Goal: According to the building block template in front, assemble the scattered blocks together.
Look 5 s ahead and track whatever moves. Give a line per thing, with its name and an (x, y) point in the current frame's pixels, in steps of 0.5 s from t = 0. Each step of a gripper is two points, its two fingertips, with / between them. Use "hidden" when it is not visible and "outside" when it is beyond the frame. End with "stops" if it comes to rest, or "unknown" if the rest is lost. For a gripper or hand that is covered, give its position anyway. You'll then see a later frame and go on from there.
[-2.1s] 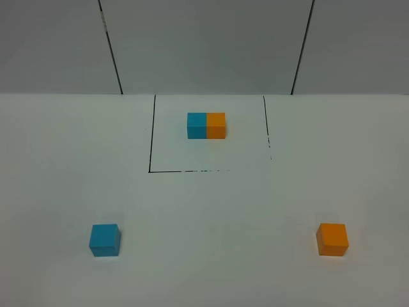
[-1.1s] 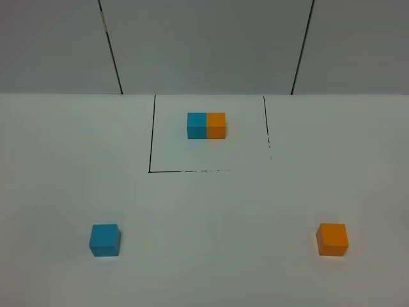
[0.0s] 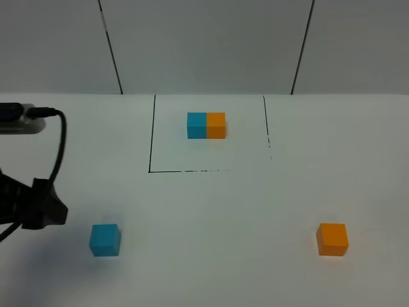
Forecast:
blue cube: (105, 240) (105, 240) (105, 240) (105, 240) (105, 240) (105, 240) (105, 241) hidden hidden (148, 180) (183, 192)
left gripper: (0, 217)/(56, 222) (20, 212)/(94, 218) (50, 226)/(115, 229) (65, 240)/(125, 243) (78, 248)/(134, 251) (86, 253)/(136, 254) (92, 259)/(127, 259) (86, 243)/(114, 246) (93, 215)/(117, 224) (122, 197)/(138, 210) (163, 198)/(171, 215)

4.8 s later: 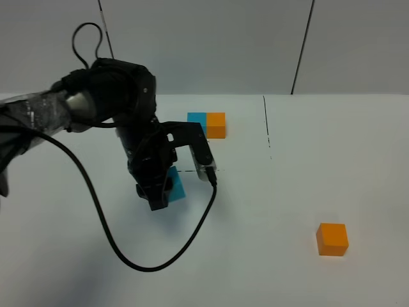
blue cube: (171, 185) (206, 206) (206, 211) stops
left gripper: (148, 194)/(160, 208) (193, 208)/(192, 229) (196, 213)/(195, 236) (197, 208)/(197, 233) (197, 195)/(195, 226) (106, 162)/(136, 185) (6, 147)/(23, 163) outside outside outside outside

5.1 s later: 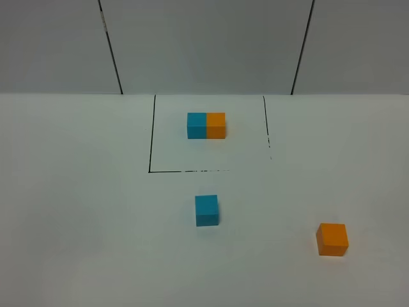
right gripper: outside outside outside outside outside outside outside outside outside (378, 252)/(401, 255) (298, 237)/(362, 235)

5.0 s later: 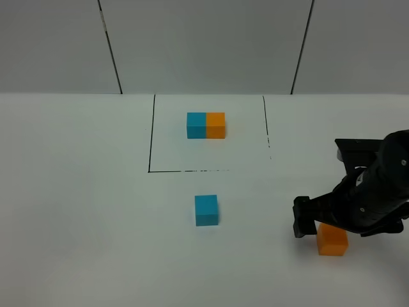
orange cube: (332, 239) (332, 239) (332, 239) (332, 239) (334, 239) (326, 216) (296, 197) (273, 202) (250, 207) (235, 209) (232, 210)
right gripper: (298, 237)/(362, 235) (299, 245)/(360, 243) (301, 251)/(359, 248) (306, 251)/(361, 249) (319, 256)/(352, 253) (317, 240)/(341, 232) (296, 231)/(311, 214) (277, 233)/(286, 213) (258, 235)/(261, 213) (245, 237)/(246, 214) (244, 238)/(244, 214)

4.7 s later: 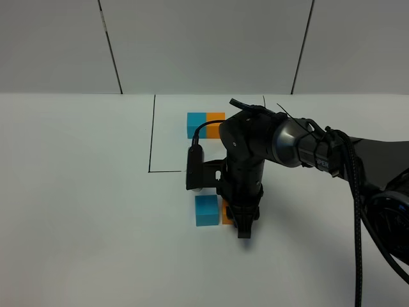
right gripper: (244, 237)/(244, 214) (245, 238)/(243, 214) (242, 238)/(243, 214) (240, 237)/(242, 214) (237, 236)/(240, 214) (232, 226)/(239, 202) (257, 206)/(283, 180) (347, 214)/(389, 198) outside outside outside

